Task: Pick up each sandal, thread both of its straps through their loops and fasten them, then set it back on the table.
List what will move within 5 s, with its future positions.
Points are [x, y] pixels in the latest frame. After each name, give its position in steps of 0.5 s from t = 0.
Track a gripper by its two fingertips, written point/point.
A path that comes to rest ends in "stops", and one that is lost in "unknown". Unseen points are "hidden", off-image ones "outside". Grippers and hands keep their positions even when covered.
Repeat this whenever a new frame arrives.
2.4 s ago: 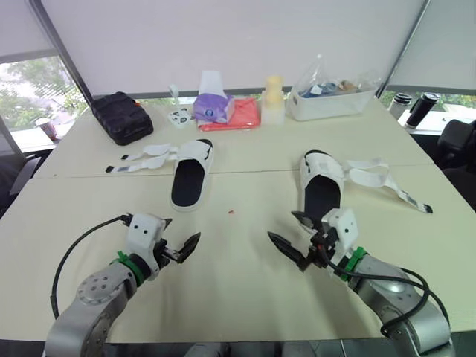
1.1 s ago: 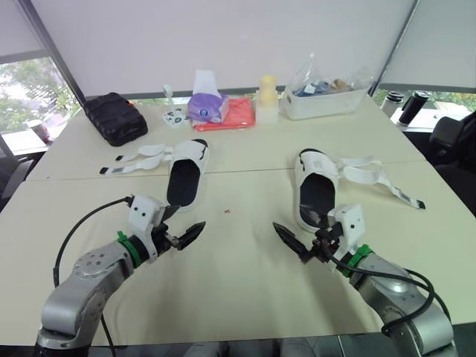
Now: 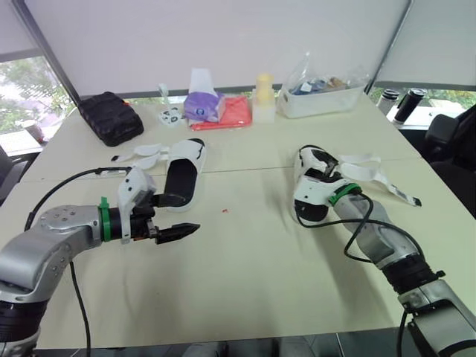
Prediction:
white sandal with black footbed: [314, 184] [311, 183] [307, 179] [301, 183] [283, 211] [271, 228] stops
left gripper: [200, 225]/[186, 199] [201, 230]/[184, 204] [208, 228]/[190, 203] [208, 229]/[190, 205] [208, 230]/[191, 206] [209, 232]/[195, 212] [213, 235]/[204, 224] [217, 236]/[212, 234] [222, 235]/[217, 235] [228, 233]/[223, 235] [229, 234]/[224, 236]
right gripper: [311, 150]/[303, 172] [320, 156]/[308, 178] [312, 137]/[307, 159] [295, 155]/[297, 167] [265, 194]/[270, 201] [258, 212]/[264, 220] [284, 197]/[288, 216] [302, 184]/[304, 211] [282, 180]/[289, 200] [263, 174]/[273, 190] [269, 150]/[276, 169]

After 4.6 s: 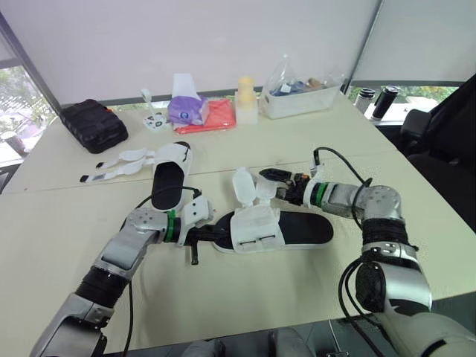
left gripper: [230, 233]/[224, 235] [228, 234]/[223, 236] [226, 236]/[222, 238] [227, 236]/[223, 238] [230, 237]/[225, 239] [233, 239]/[228, 240] [235, 239]/[230, 240] stops
right gripper: [259, 173]/[269, 190] [269, 152]/[276, 168] [262, 154]/[266, 159] [250, 148]/[253, 154] [275, 169]/[271, 187] [300, 189]/[290, 221] [279, 269]/[282, 239] [256, 266]/[263, 249] [249, 255]/[257, 246] [254, 238]/[260, 232] [259, 221]/[263, 219]

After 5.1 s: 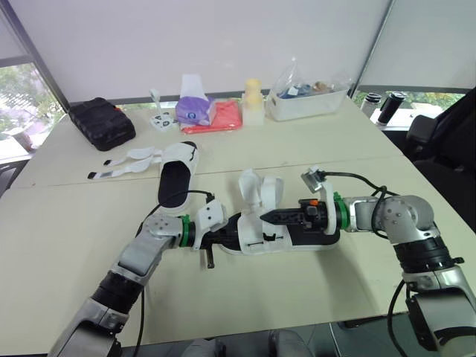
right gripper: [260, 217]/[264, 216] [265, 209]/[269, 209] [265, 216]/[269, 216] [267, 221]/[271, 220] [268, 232]/[272, 230] [268, 237]/[272, 234] [269, 218]/[279, 208] [266, 210]/[271, 210] [266, 227]/[271, 225] [270, 233]/[281, 224] [275, 247]/[285, 235]

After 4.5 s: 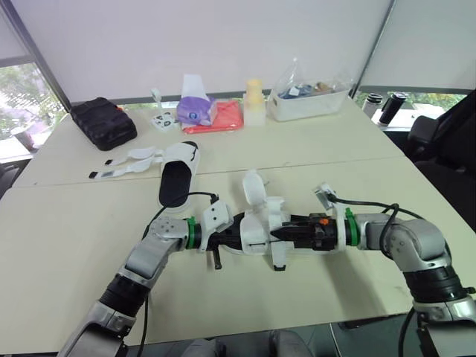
white sandal with black footbed: [281, 231] [282, 232] [282, 232] [283, 232] [283, 232] [284, 233] [287, 236] [288, 236] [292, 236] stops
right gripper: [270, 233]/[281, 224] [275, 247]/[285, 235] [281, 262]/[289, 247] [283, 273]/[289, 259] [278, 276]/[282, 276] [285, 313]/[289, 308] [292, 315]/[295, 309] [278, 265]/[281, 263] [267, 213]/[266, 220] [277, 187]/[276, 198] [278, 191]/[279, 195]

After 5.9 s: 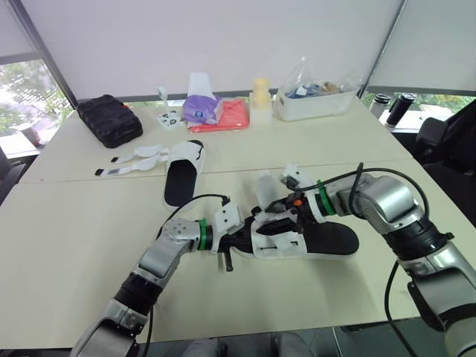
white sandal with black footbed: [294, 237] [294, 236] [294, 235] [293, 234] [289, 228] [284, 222] stops
left gripper: [251, 242]/[247, 243] [251, 241]/[247, 243] [251, 241]/[246, 242] [251, 240]/[246, 242] [252, 240]/[247, 242] [254, 240]/[248, 242] [251, 234]/[247, 236] [249, 228]/[245, 231] [247, 222]/[244, 226] [244, 215]/[243, 222] [245, 214]/[243, 221]
right gripper: [256, 231]/[264, 210] [258, 208]/[264, 199] [262, 188]/[266, 189] [274, 182]/[278, 184] [274, 179]/[278, 181] [274, 176]/[278, 178] [285, 186]/[289, 189] [297, 196]/[300, 199] [299, 201]/[303, 203] [265, 187]/[270, 187] [240, 171]/[246, 172]

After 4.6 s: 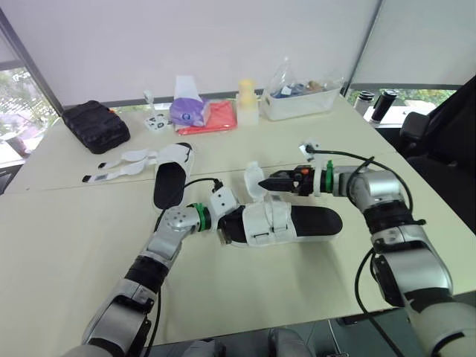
white sandal with black footbed: [281, 222] [283, 223] [281, 222] [281, 222] [283, 224] [286, 228] [287, 229] [289, 229] [292, 230] stops
left gripper: [244, 213]/[242, 221] [245, 214]/[243, 222] [243, 214]/[242, 222] [243, 214]/[242, 222] [245, 215]/[243, 222] [248, 216]/[247, 223] [250, 217]/[248, 224] [251, 218]/[249, 225] [253, 218]/[251, 226] stops
right gripper: [258, 184]/[263, 184] [236, 167]/[242, 169] [234, 161]/[242, 165] [231, 167]/[237, 168] [240, 184]/[244, 180] [252, 184]/[255, 190] [264, 167]/[268, 190] [264, 181]/[272, 196] [261, 203]/[273, 203] [258, 225]/[274, 210] [257, 221]/[265, 217]

